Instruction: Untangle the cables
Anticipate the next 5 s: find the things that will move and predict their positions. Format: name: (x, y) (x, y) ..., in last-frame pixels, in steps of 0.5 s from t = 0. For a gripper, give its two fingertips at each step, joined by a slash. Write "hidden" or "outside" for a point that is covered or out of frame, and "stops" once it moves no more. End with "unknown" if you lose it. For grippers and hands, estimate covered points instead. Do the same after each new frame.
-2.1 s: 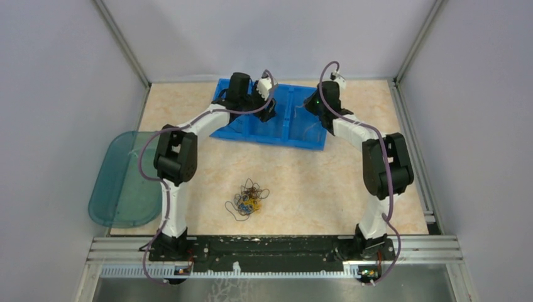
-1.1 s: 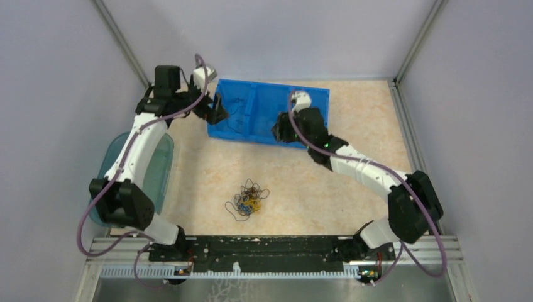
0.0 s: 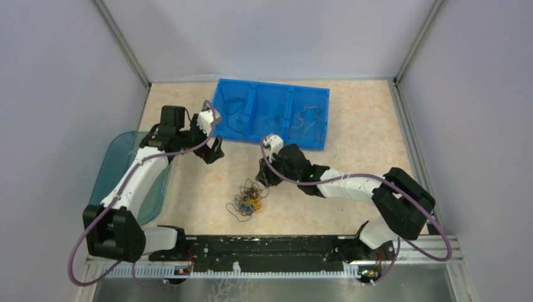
blue three-compartment bin: (269, 114) (269, 114) (269, 114) (279, 127) (281, 137) stops
thin dark cable: (236, 116) (236, 116) (236, 116) (241, 136) (240, 147) stops
thin tan cable: (308, 123) (308, 123) (308, 123) (318, 128) (320, 134) (318, 138) stops
robot's left gripper: (209, 139)/(223, 154) (191, 120)/(210, 128) (188, 116)/(206, 123) (189, 116)/(207, 123) (195, 120)/(211, 128) (205, 133)/(216, 138) (217, 134)/(225, 137) (219, 126)/(229, 130) (195, 103)/(210, 110) (173, 107)/(188, 110) (175, 111)/(189, 114)
robot's right gripper: (256, 177)/(263, 173) (240, 115)/(254, 111) (244, 114)/(251, 113) (260, 129)/(265, 128) (257, 147)/(262, 147) (252, 144)/(257, 144) (252, 144)/(257, 144) (255, 143)/(263, 143) (230, 119)/(240, 115) (230, 142)/(239, 135) (229, 144)/(236, 136)

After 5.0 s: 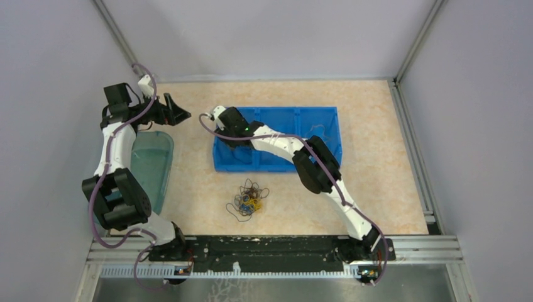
thin dark cable: (240, 145) (238, 145) (237, 144) (237, 144) (237, 144) (237, 144) (237, 144) (237, 144) (237, 144) (238, 136) (240, 73)
robot's right gripper: (229, 144)/(236, 136) (229, 139)/(230, 139) (221, 123)/(229, 117) (230, 136)/(232, 125) (236, 139)/(235, 133) (233, 125)/(233, 124) (236, 133)/(236, 123) (232, 133)/(232, 125) (231, 125)/(231, 125) (233, 106)/(233, 105) (252, 47)/(252, 46)

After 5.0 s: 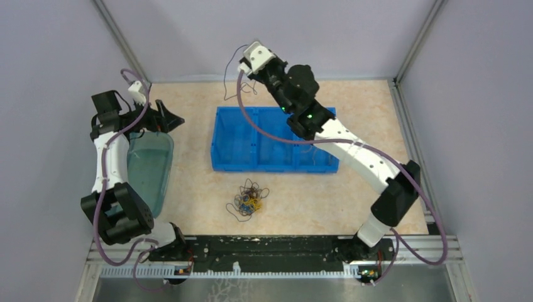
thin dark cable: (240, 73) (265, 127) (273, 136) stops
thin dark cable: (245, 202) (245, 202) (245, 202) (245, 202) (245, 202) (245, 202) (245, 202) (245, 202) (246, 202) (243, 196) (243, 187)
robot's left gripper: (168, 116)/(183, 119) (170, 120)/(185, 125) (172, 122)/(186, 128) (178, 129)/(190, 136) (204, 165)/(210, 182) (219, 193)/(217, 217) (230, 196)/(221, 212) (232, 205)/(228, 212) (234, 205)/(234, 205) (230, 185)/(230, 185) (233, 173)/(233, 173)
robot's right gripper: (252, 47)/(253, 46) (274, 91)/(274, 90) (285, 109)/(285, 109) (276, 118)/(287, 111) (251, 188)/(256, 177) (249, 199)/(252, 195) (249, 192)/(252, 190) (251, 191)/(253, 189) (252, 189)/(254, 187) (244, 190)/(251, 177) (236, 191)/(241, 176)

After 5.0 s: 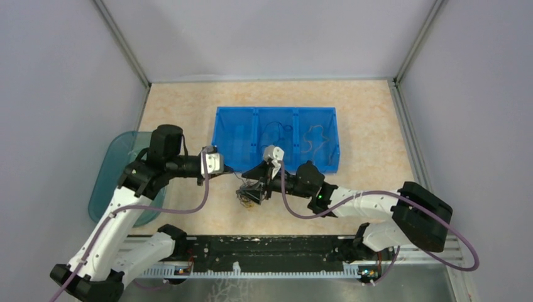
tangled multicoloured cable bundle: (247, 195) (244, 194) (246, 191) (254, 202) (250, 218) stops
thin dark cable: (243, 186) (241, 171) (240, 151) (233, 122) (218, 57) (228, 81) (266, 88) (279, 111) (280, 119) (280, 129) (276, 141)
thin light blue cable: (244, 198) (241, 194) (244, 192) (251, 205) (243, 225) stops
robot's left gripper: (234, 171)/(234, 171) (237, 154)/(237, 154) (236, 131)/(236, 131) (218, 85)/(218, 85) (176, 24)/(176, 24) (215, 40)/(215, 40) (246, 67)/(246, 67) (264, 79)/(264, 79) (270, 88)/(270, 88) (271, 97)/(271, 97) (265, 114)/(271, 124)
robot's right gripper: (236, 190)/(241, 176) (227, 181)/(231, 173) (225, 178)/(229, 171) (236, 189)/(241, 183) (242, 196)/(248, 188) (248, 178)/(258, 167) (274, 154)/(289, 146) (287, 154)/(303, 148) (297, 151)/(313, 147) stops

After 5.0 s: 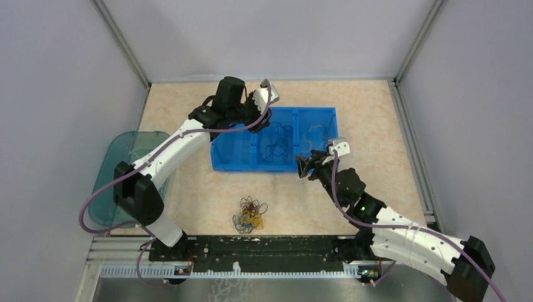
thin light blue cable: (242, 224) (242, 224) (242, 224) (242, 224) (242, 224) (242, 224) (244, 224) (243, 222) (241, 220) (240, 218) (243, 210)
robot's left gripper: (265, 114)/(271, 124) (249, 121)/(256, 138) (229, 159)/(231, 178) (230, 192)/(228, 208) (241, 209)/(238, 217) (239, 214)/(238, 218) (239, 203)/(236, 218) (237, 214)/(235, 223) (239, 216)/(239, 216) (239, 202)/(239, 202) (239, 192)/(239, 192)
robot's right gripper: (296, 154)/(311, 150) (277, 170)/(289, 161) (255, 207)/(260, 198) (246, 207)/(250, 195) (253, 207)/(256, 204) (255, 205)/(257, 203) (255, 205)/(257, 203) (255, 202)/(257, 200) (253, 202)/(256, 197) (238, 207)/(241, 201) (249, 200)/(255, 189)

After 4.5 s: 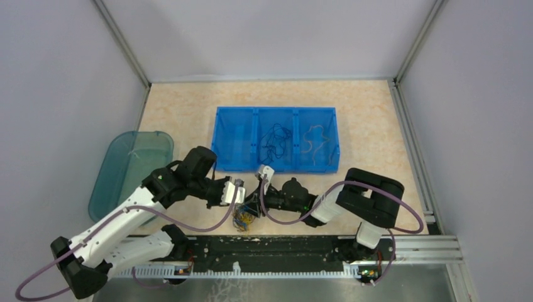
tangled multicoloured cable bundle: (245, 216) (248, 210) (250, 206) (249, 208) (249, 209) (253, 209) (257, 210) (258, 208) (258, 205) (257, 202) (259, 199)
thin light blue cable: (240, 218) (243, 210) (245, 204) (244, 206) (243, 207) (246, 204) (249, 201) (251, 196) (253, 187) (254, 179) (252, 159)
robot's left gripper: (239, 202)/(239, 202) (239, 192)/(239, 192) (241, 190)/(241, 190) (242, 191)/(242, 191) (240, 182)/(236, 207) (248, 185)/(248, 202) (256, 192)/(256, 192) (258, 183)/(258, 183) (260, 180)/(260, 180) (259, 159)/(259, 159) (257, 129)/(257, 129)
robot's right gripper: (238, 207)/(241, 202) (249, 199)/(255, 188) (247, 198)/(251, 186) (244, 193)/(246, 187) (250, 183)/(250, 183) (249, 180)/(249, 179) (250, 176)/(250, 175) (257, 185)/(265, 165) (247, 192)/(252, 177) (241, 192)/(246, 181) (245, 198)/(250, 187)

